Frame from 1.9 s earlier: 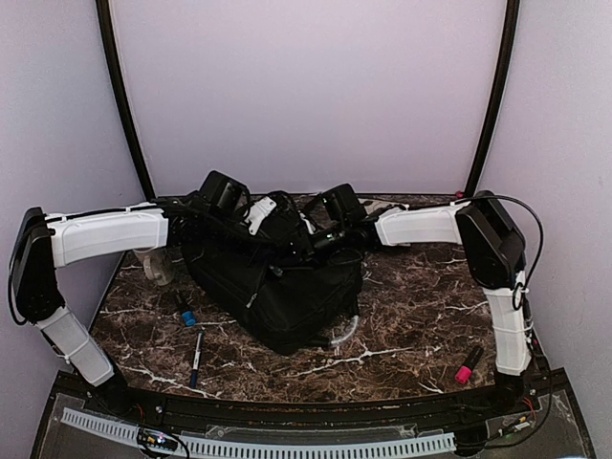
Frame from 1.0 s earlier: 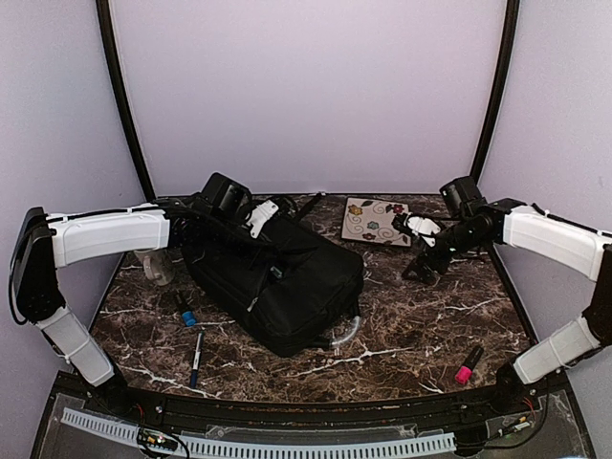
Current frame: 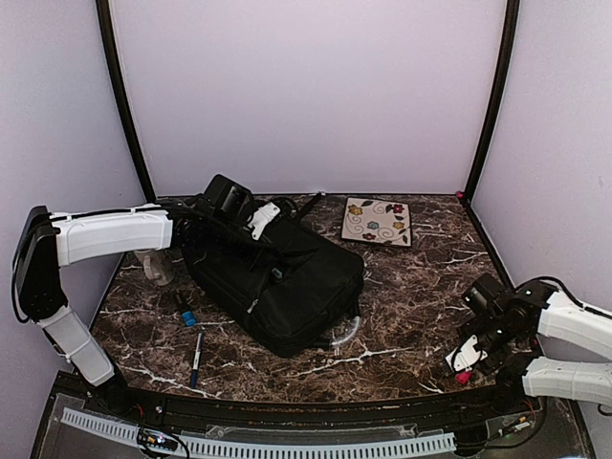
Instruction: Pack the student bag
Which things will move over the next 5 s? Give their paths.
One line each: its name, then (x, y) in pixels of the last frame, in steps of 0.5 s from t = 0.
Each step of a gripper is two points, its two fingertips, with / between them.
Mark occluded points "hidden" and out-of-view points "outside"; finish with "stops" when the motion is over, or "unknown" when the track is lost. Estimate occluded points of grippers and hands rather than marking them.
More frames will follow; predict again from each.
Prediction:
black highlighter with pink cap: (469, 364) (443, 339) (420, 319) (422, 327) (392, 302) (362, 277) (311, 270) (292, 269) stops
right gripper: (469, 357)/(484, 370) (443, 335)/(450, 343) (424, 316)/(425, 325) (428, 325)/(426, 333) (401, 302)/(398, 310) (373, 278)/(370, 286) (323, 273)/(319, 280) (304, 271)/(301, 278) (299, 266)/(302, 273) (326, 246)/(335, 253) (316, 249)/(324, 255)

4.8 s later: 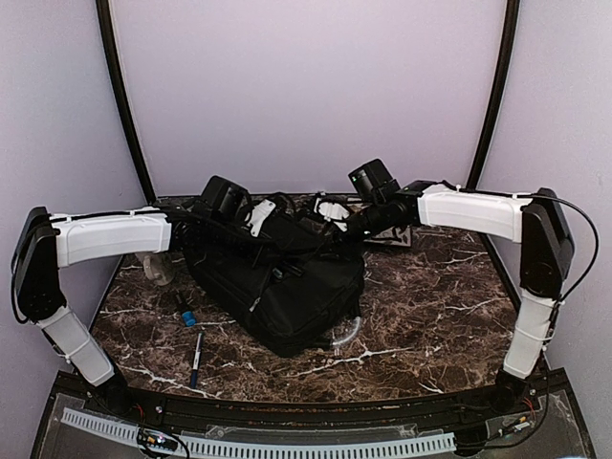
black backpack: (274, 277) (274, 277) (284, 282) (290, 287) (292, 289) (296, 286) (301, 283) stops
left gripper: (274, 252)/(275, 249) (272, 252)/(274, 249) (277, 276)/(281, 266) (291, 314)/(298, 302) (293, 307)/(299, 297) (292, 282)/(297, 274) (286, 271)/(290, 262) (232, 288)/(239, 260) (159, 314)/(192, 305) (163, 317)/(194, 306) (175, 314)/(192, 307)
right gripper: (320, 250)/(329, 256) (307, 247)/(313, 253) (315, 253)/(319, 258) (318, 258)/(321, 262) (319, 260)/(322, 264) (325, 255)/(329, 259) (327, 252)/(331, 255) stops

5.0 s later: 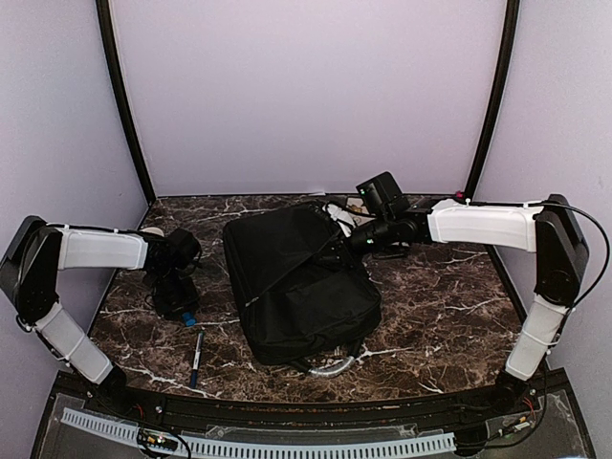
black highlighter with blue cap: (185, 308) (205, 295) (234, 289) (306, 312) (302, 304) (296, 295) (290, 286) hidden hidden hidden hidden
left gripper: (176, 314)/(191, 307) (198, 299)/(211, 293) (228, 291)/(240, 286) (300, 308)/(312, 310) (295, 304)/(307, 303) (288, 298)/(299, 295) (281, 293)/(291, 287) (287, 283)/(296, 276) (289, 279)/(298, 269) (253, 295)/(268, 289) (213, 314)/(235, 311)

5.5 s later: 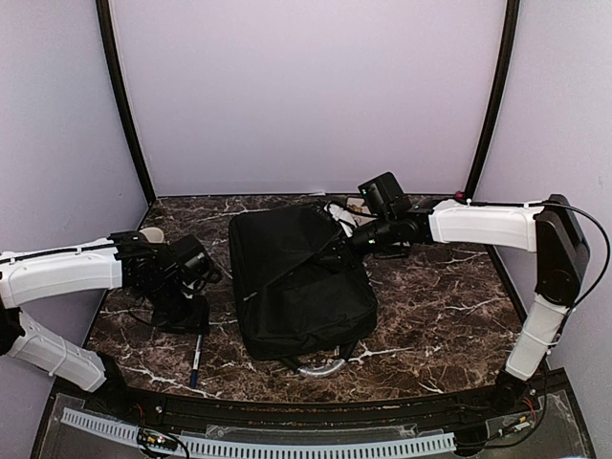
white pen with blue cap: (196, 360) (195, 360) (196, 360) (199, 360) (206, 356) (240, 329) (280, 306) (305, 287) (294, 287) (295, 288) (295, 269)
left gripper: (178, 331)/(206, 331) (178, 356)/(204, 355) (181, 371)/(205, 370) (190, 370)/(206, 369) (201, 363)/(211, 363) (235, 332)/(243, 331) (275, 309)/(282, 308) (301, 290)/(307, 288) (289, 292)/(296, 290) (287, 305)/(294, 301) (291, 278)/(297, 274)

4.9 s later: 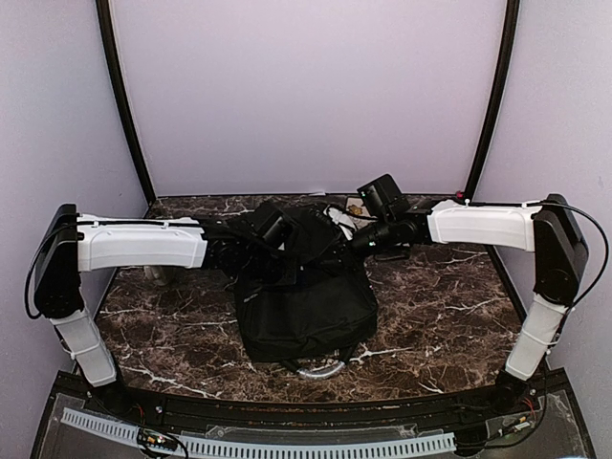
left gripper: (292, 278)/(297, 274) (285, 275)/(291, 270) (296, 276)/(302, 268) (299, 279)/(306, 265) (298, 285)/(307, 265) (296, 289)/(306, 272) (276, 287)/(284, 266) (233, 308)/(232, 282) (236, 325)/(234, 303) (244, 326)/(243, 311) (256, 329)/(255, 319)
right gripper: (327, 252)/(331, 256) (327, 252)/(331, 256) (327, 252)/(331, 256) (327, 252)/(331, 256) (327, 252)/(331, 256) (327, 252)/(331, 256) (325, 279)/(339, 282) (325, 298)/(349, 297) (303, 304)/(328, 303) (304, 295)/(324, 295) (310, 283)/(325, 284)

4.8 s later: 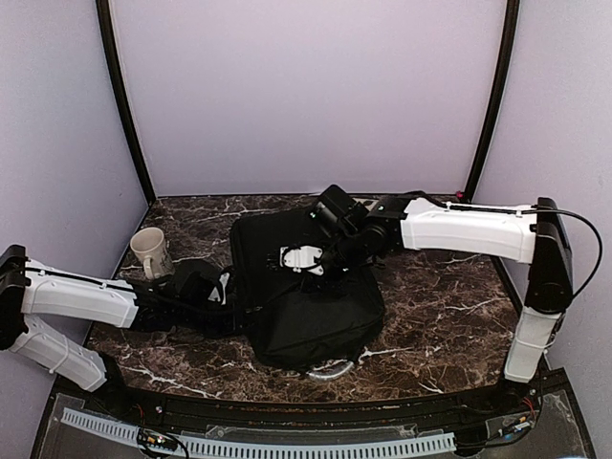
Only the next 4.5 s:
left gripper: (249, 327)/(248, 316) (249, 330)/(247, 313) (244, 320)/(242, 305) (241, 307)/(240, 299) stops
right gripper: (304, 290)/(321, 291) (314, 278)/(328, 279) (293, 296)/(309, 297) (265, 323)/(283, 324) (264, 328)/(284, 329) (264, 330)/(285, 331) (265, 327)/(284, 329) (269, 318)/(282, 321) (269, 310)/(278, 313) (268, 303)/(274, 307)

